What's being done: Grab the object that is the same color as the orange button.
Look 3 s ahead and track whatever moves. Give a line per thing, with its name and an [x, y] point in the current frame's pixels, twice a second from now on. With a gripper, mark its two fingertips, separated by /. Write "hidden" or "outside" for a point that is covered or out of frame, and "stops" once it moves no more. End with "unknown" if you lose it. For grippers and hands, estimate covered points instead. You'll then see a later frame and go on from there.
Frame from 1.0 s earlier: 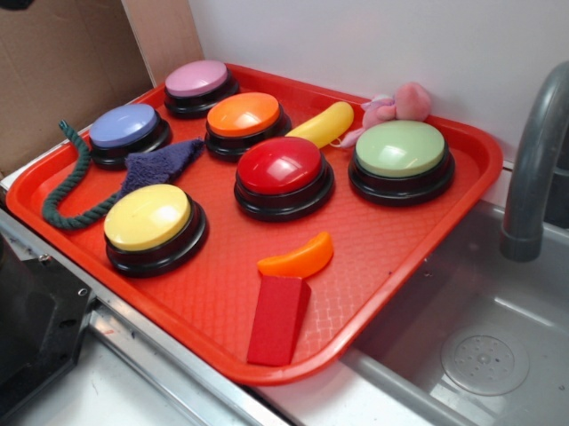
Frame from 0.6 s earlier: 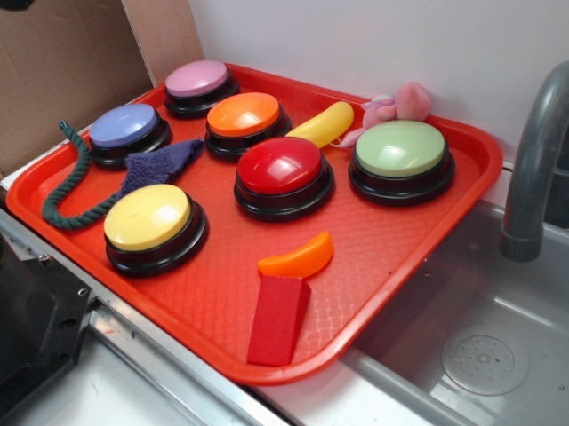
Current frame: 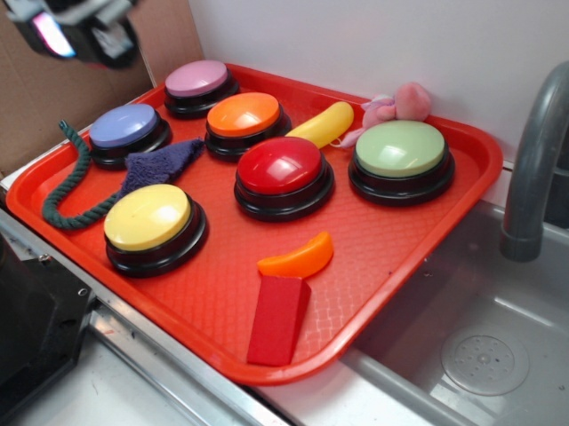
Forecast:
orange toy fruit slice: [300, 259] [300, 259] [300, 259] [300, 260] [300, 263] [292, 264] [273, 259]
robot's right gripper: [84, 56]/[126, 62] [201, 150]/[255, 155] [259, 215]/[321, 230] [283, 254]/[352, 275] [305, 258]/[368, 274] [313, 264]/[352, 272] [299, 238]/[334, 249]

